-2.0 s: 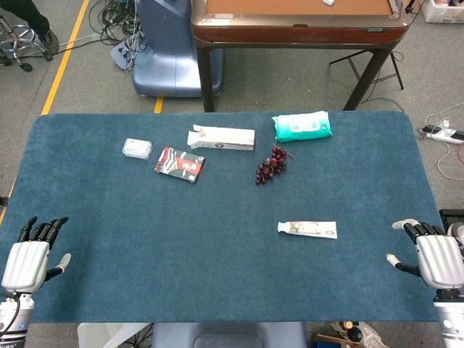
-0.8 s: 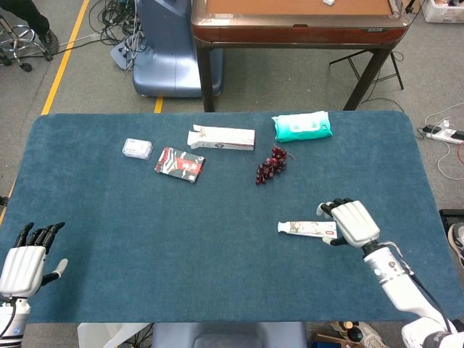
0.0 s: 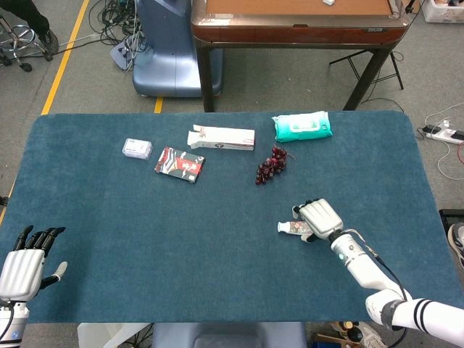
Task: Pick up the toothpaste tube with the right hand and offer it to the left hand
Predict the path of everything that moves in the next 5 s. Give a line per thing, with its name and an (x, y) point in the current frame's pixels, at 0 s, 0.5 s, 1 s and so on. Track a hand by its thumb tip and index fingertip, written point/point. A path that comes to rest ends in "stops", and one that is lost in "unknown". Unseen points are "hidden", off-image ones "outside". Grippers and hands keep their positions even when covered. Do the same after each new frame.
white toothpaste tube: (307, 229) (307, 230) (307, 230) (307, 230) (307, 230) (306, 230) (300, 233) (287, 232) (263, 232) (243, 231) (234, 231)
left robot hand: (65, 263)/(65, 228) (64, 265)/(62, 230) (63, 265)/(62, 231) (62, 265)/(60, 231) (62, 266)/(59, 231) (66, 265)/(65, 230) (81, 258)/(85, 224) (105, 249)/(117, 216) (139, 248)/(160, 220) (163, 257)/(192, 232) (173, 257)/(202, 233)
right robot hand: (302, 237)/(295, 217) (301, 237)/(295, 219) (303, 234)/(296, 215) (302, 237)/(294, 217) (301, 235)/(297, 220) (300, 235)/(296, 221) (296, 237)/(290, 222) (282, 237)/(274, 222) (264, 238)/(251, 224) (247, 236)/(233, 225) (238, 236)/(224, 225)

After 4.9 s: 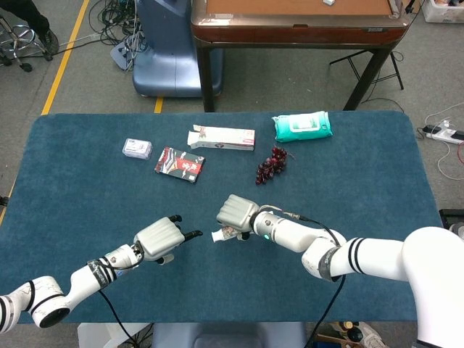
right robot hand: (239, 236)/(225, 225) (235, 236)/(221, 225) (233, 236)/(219, 225) (231, 236)/(218, 224) (229, 236)/(217, 225) (229, 237)/(217, 227) (228, 240)/(218, 229) stops

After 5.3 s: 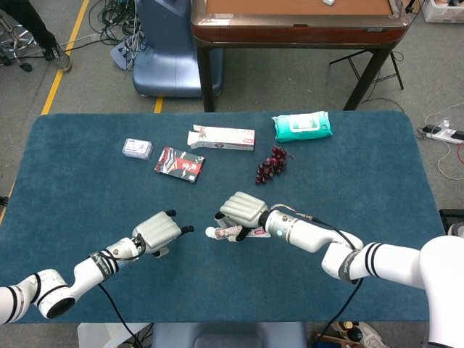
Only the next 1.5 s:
white toothpaste tube: (238, 233) (236, 231) (223, 230) (223, 229)
left robot hand: (167, 250)/(193, 229) (158, 244)/(182, 220) (155, 243)/(178, 218) (151, 237)/(173, 210)
right robot hand: (231, 239)/(224, 227) (234, 236)/(227, 225) (234, 232)/(222, 214) (243, 223)/(215, 186)

